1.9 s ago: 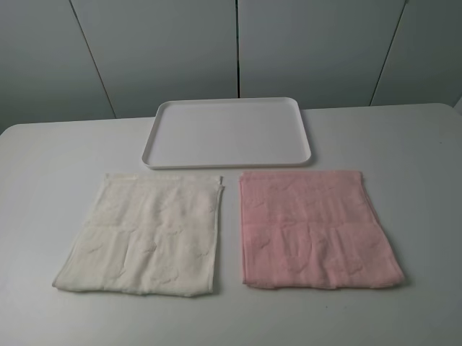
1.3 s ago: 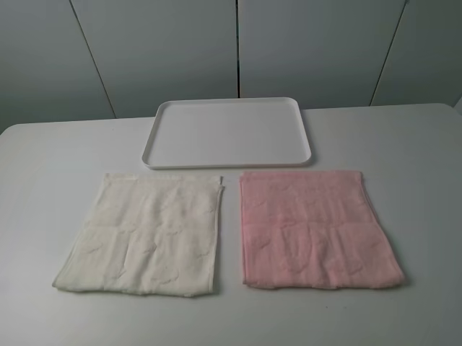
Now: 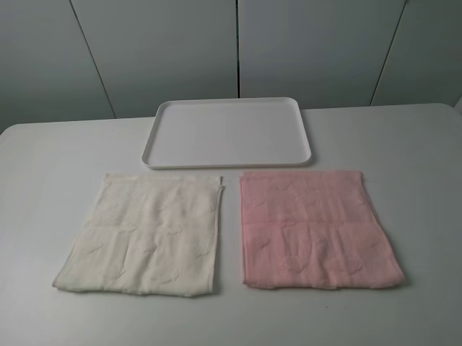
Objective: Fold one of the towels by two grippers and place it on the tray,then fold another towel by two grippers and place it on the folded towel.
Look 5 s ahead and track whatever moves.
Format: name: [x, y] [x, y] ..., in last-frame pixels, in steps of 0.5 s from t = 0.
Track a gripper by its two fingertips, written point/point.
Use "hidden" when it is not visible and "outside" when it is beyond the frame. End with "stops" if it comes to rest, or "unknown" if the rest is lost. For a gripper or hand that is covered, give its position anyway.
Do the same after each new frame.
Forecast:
left gripper: outside outside outside [14, 170]/[0, 177] [61, 236]/[71, 196] [60, 270]/[74, 229] [58, 303]/[77, 261] [60, 305]/[79, 264] [61, 306]/[79, 265] [61, 306]/[79, 265] [66, 298]/[79, 268]
right gripper: outside outside outside [378, 149]/[414, 97] [300, 259]/[302, 184] [262, 289]/[267, 225] [225, 319]/[232, 265] [211, 322]/[217, 271] [203, 318]/[209, 275] [200, 310]/[206, 277] [198, 301]/[202, 279]

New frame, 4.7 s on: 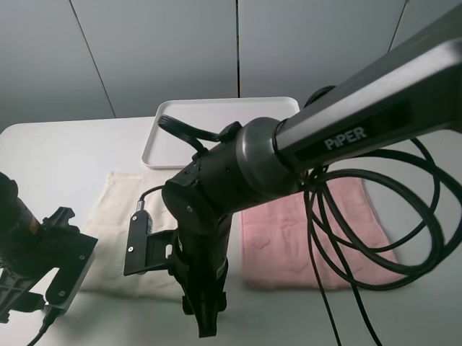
cream towel: [149, 236] [150, 239] [152, 241] [158, 230] [164, 215] [168, 207] [170, 200] [172, 203] [172, 203] [163, 204] [149, 205]
left gripper: [61, 306]/[79, 265] [70, 292]/[79, 271] [79, 277]/[81, 271] [89, 250]/[90, 245] [94, 218]/[97, 213] [106, 197]/[110, 192] [123, 178]/[127, 174] [119, 177]/[127, 168] [100, 182]/[123, 185] [81, 193]/[113, 201] [65, 202]/[98, 208]
right gripper: [199, 306]/[204, 278] [197, 297]/[201, 281] [196, 289]/[198, 283] [201, 271]/[204, 265] [211, 233]/[215, 228] [218, 213]/[222, 209] [225, 201]/[229, 197] [207, 203]/[241, 181] [199, 208]/[244, 181] [195, 214]/[243, 189] [193, 220]/[241, 198]

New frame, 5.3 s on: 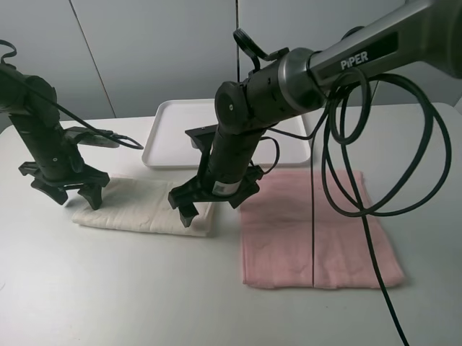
cream towel: [147, 205] [147, 206] [147, 206] [141, 204] [136, 202] [126, 203] [116, 204] [113, 205] [112, 206] [110, 205] [108, 202]
left gripper: [63, 204]/[96, 210] [63, 205]/[96, 210] [63, 205]/[96, 210] [63, 205]/[96, 210] [63, 205]/[96, 210] [63, 205]/[96, 210] [63, 205]/[95, 210] [67, 202]/[99, 205] [72, 193]/[104, 194] [76, 136]/[109, 137] [84, 131]/[116, 130]
right gripper: [186, 226]/[234, 208] [181, 230]/[219, 213] [184, 226]/[214, 213] [183, 212]/[200, 204] [181, 198]/[186, 195] [148, 199]/[153, 197] [115, 200]/[120, 198] [106, 203]/[111, 200] [104, 205]/[109, 203] [103, 205]/[108, 202] [79, 188]/[98, 192]

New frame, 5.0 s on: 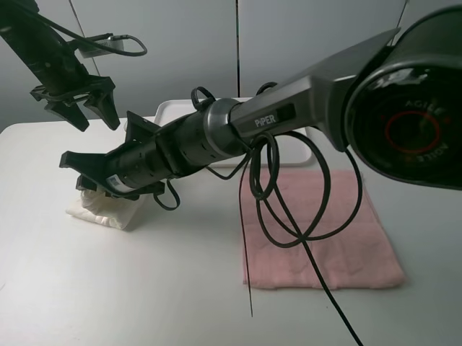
cream towel: [108, 202] [107, 199] [106, 197] [106, 197] [104, 196] [119, 180] [171, 139] [216, 113] [221, 121] [227, 122] [229, 123]
left gripper: [84, 131]/[115, 130] [86, 131]/[117, 129] [87, 130]/[118, 129] [88, 130]/[118, 129] [90, 130]/[120, 128] [94, 129]/[123, 126] [92, 128]/[121, 123] [92, 128]/[121, 122] [93, 127]/[122, 122] [97, 127]/[125, 121] [137, 133]/[164, 133]
right gripper: [78, 189]/[96, 192] [93, 184]/[124, 192] [108, 188]/[146, 199] [118, 196]/[147, 206] [121, 194]/[127, 199] [133, 172]/[138, 176] [183, 133]/[189, 136] [228, 108]/[232, 112] [233, 110]/[246, 113] [244, 89]/[280, 89] [305, 90]/[355, 78]

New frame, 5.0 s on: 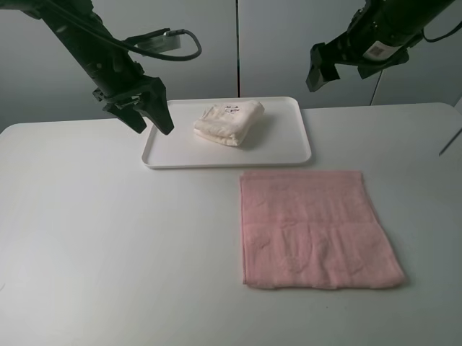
left gripper: [141, 133]/[168, 134] [219, 173]/[230, 153] [236, 224]/[243, 199] [253, 275]/[256, 245] [255, 292]/[257, 259] [253, 299]/[256, 265] [252, 307]/[254, 271] [251, 309]/[254, 272] [252, 309]/[255, 272] [254, 309]/[256, 274] [255, 290]/[257, 273]
right gripper: [312, 91]/[362, 78] [393, 194]/[426, 182] [418, 249]/[439, 217] [443, 303]/[451, 252] [440, 319]/[443, 264] [431, 326]/[431, 270] [422, 332]/[418, 276] [415, 326]/[409, 274] [404, 318]/[398, 275] [386, 283]/[384, 270] [385, 282]/[383, 270]

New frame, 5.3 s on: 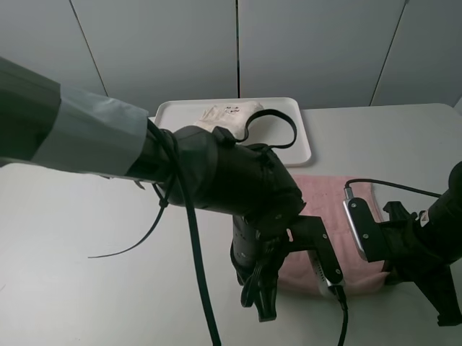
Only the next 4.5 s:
pink towel: [318, 234] [319, 225] [319, 214] [318, 198] stops
left gripper: [256, 278]/[257, 272] [256, 260]/[258, 254] [256, 233]/[258, 227] [254, 187]/[257, 182] [254, 182]/[258, 176] [252, 183]/[261, 169] [222, 166]/[250, 163] [213, 161]/[254, 170] [217, 177]/[257, 183] [216, 190]/[255, 196]
right gripper: [385, 282]/[383, 270] [382, 264]/[382, 255] [377, 238]/[378, 232] [362, 197]/[365, 192] [344, 194]/[349, 188] [335, 190]/[348, 179] [341, 177]/[383, 164] [364, 162]/[423, 160] [373, 180]/[432, 175] [364, 199]/[418, 192]

